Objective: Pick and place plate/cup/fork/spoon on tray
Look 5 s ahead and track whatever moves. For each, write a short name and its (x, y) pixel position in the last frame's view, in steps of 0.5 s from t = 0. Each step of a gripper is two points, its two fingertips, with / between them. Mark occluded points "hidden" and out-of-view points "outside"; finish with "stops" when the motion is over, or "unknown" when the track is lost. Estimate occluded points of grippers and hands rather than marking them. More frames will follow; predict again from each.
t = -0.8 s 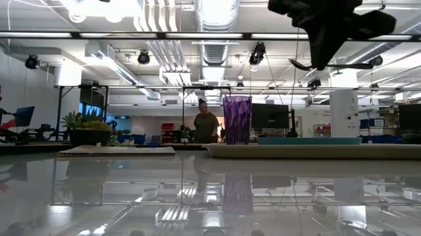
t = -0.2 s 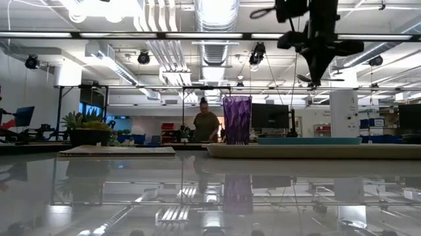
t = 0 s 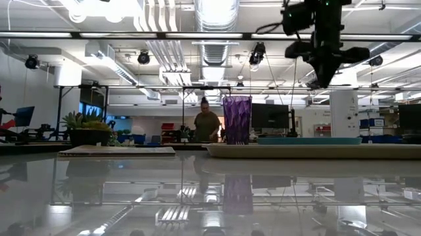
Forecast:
dark spoon: (328, 85) (350, 108) (369, 128) (372, 131) (373, 134) (375, 136) (376, 139) hidden hidden hidden hidden
right gripper: (325, 88)/(322, 86) (348, 110)/(344, 108) (368, 129)/(364, 127) (372, 133)/(367, 131) (372, 134)/(367, 133) (373, 138)/(369, 136) (374, 141)/(370, 140) (364, 126)/(359, 124) (345, 99)/(339, 96) (326, 72)/(320, 68) (318, 52)/(315, 47)

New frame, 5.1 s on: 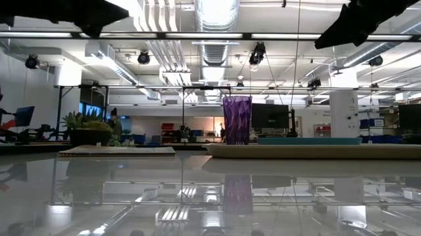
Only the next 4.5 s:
left gripper: (128, 11)/(128, 16) (108, 14)/(109, 19) (103, 21)/(104, 25) (106, 28)/(107, 33) stops
right gripper: (316, 48)/(314, 43) (317, 45)/(315, 41) (327, 36)/(325, 36) (341, 23)/(339, 28) (347, 14)/(344, 19) (344, 19)/(341, 25) stops

